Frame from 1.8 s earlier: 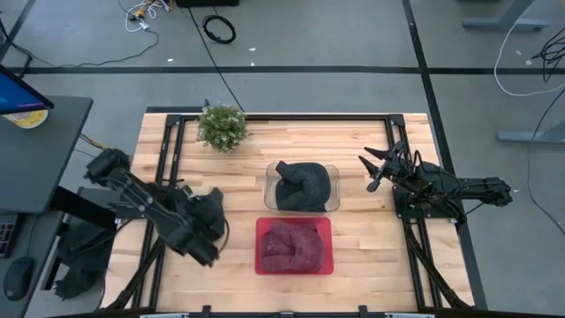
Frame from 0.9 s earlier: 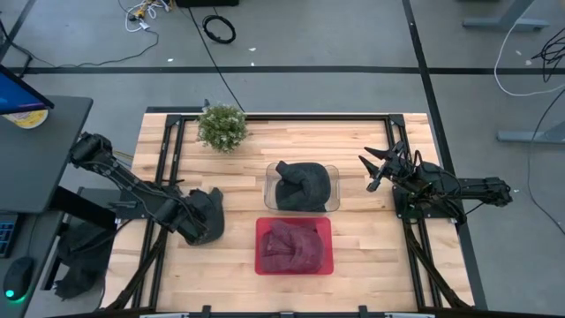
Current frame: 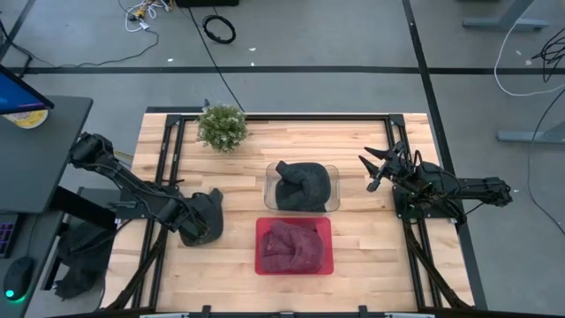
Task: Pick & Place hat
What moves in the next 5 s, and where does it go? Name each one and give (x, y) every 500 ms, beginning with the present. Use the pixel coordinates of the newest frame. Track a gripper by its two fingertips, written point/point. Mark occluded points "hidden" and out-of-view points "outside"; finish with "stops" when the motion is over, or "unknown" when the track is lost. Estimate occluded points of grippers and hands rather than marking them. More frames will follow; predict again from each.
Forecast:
dark gray cap: (200, 216) (208, 215) (227, 201) (247, 186) (261, 181) (276, 177) (280, 178) (285, 180) (288, 181) stops
robot's left gripper: (196, 218)/(201, 225) (205, 222)/(205, 222) (220, 206)/(220, 206) (238, 197)/(238, 197) (250, 191)/(250, 191) (260, 182)/(260, 182) (278, 181)/(278, 181) (277, 182)/(276, 182) (278, 182)/(278, 182) (281, 180)/(278, 183) (291, 165)/(290, 171)

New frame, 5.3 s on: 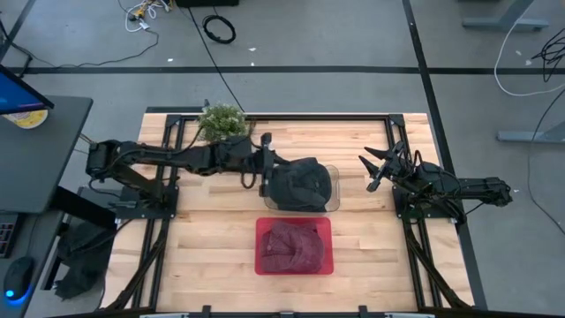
robot's left gripper: (292, 164)/(292, 169) (298, 178)/(298, 181) (299, 182)/(299, 185) (299, 172)/(299, 175) (295, 193)/(295, 196) (281, 199)/(280, 202) (238, 181)/(237, 184) (215, 184)/(214, 187) (215, 190)/(214, 193) (222, 194)/(221, 197) (222, 194)/(222, 197)

